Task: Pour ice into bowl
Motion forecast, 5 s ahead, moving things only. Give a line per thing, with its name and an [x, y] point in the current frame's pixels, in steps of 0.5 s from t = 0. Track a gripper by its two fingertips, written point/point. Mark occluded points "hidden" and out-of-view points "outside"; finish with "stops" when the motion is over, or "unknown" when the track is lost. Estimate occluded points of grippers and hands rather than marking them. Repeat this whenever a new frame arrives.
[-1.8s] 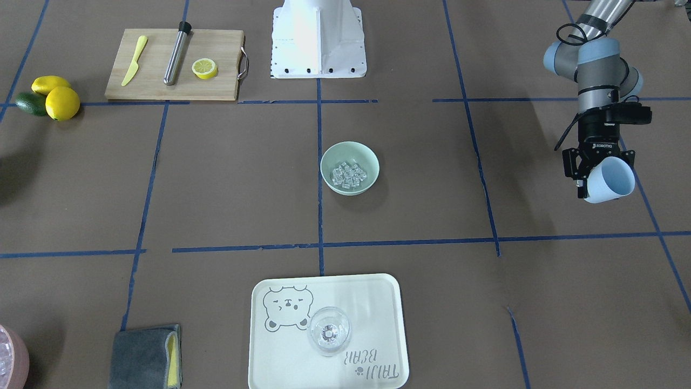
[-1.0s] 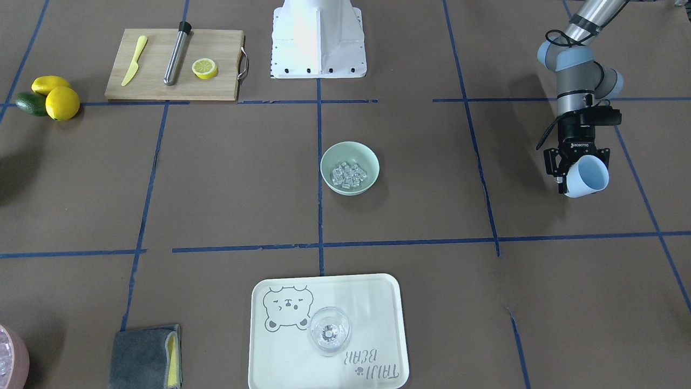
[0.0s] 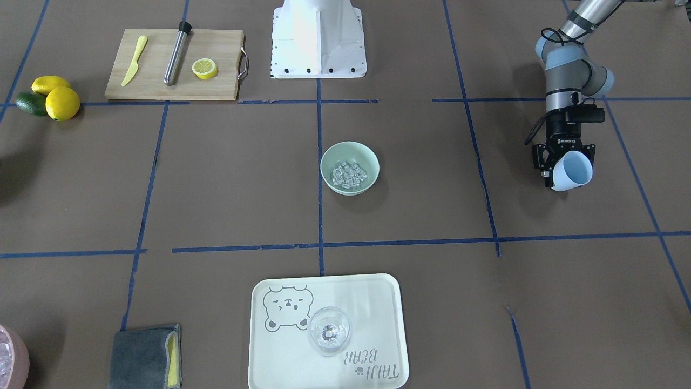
robot's left gripper: [576, 188]/[551, 188] [577, 187]/[550, 187] [588, 182]/[551, 182] [602, 174]/[565, 174] [604, 164]/[563, 160] [624, 179]/[577, 172] [672, 196]/[617, 188] outside outside outside outside

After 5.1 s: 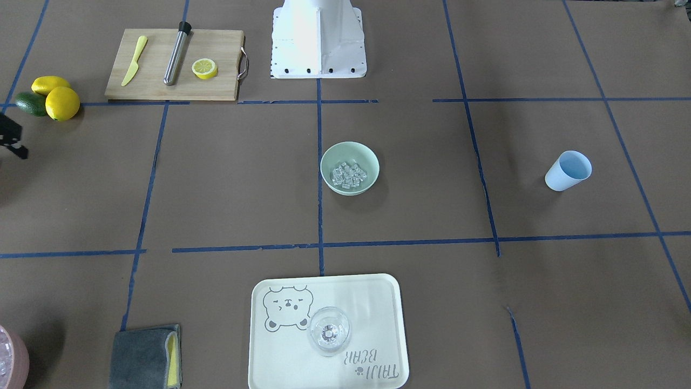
green bowl with ice: [350, 169] [350, 169] [350, 169] [350, 169] [350, 169] [350, 169] [348, 166] [334, 162] [253, 158] [191, 169] [129, 180]
robot's right gripper: [23, 156]/outside [168, 143]/[124, 153] [277, 151]/[237, 157] [329, 167]/[290, 170] [340, 171]/[309, 173] [335, 174]/[311, 175] [324, 174]/[322, 174] [311, 166]/[309, 167] [218, 166]/[216, 167] [85, 175]/[83, 175] [37, 173]/[35, 173]

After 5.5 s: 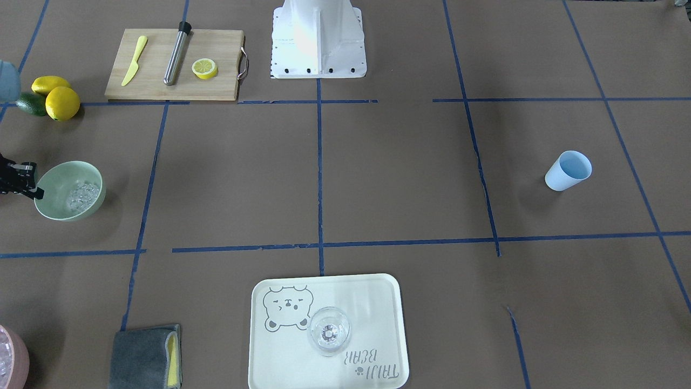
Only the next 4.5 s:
green bowl with ice: [69, 191] [75, 190] [80, 190] stops
robot's right gripper: [41, 196]/[39, 197] [51, 198]/[49, 199] [60, 197]/[50, 199] [39, 196]/[4, 204] outside outside outside outside outside outside

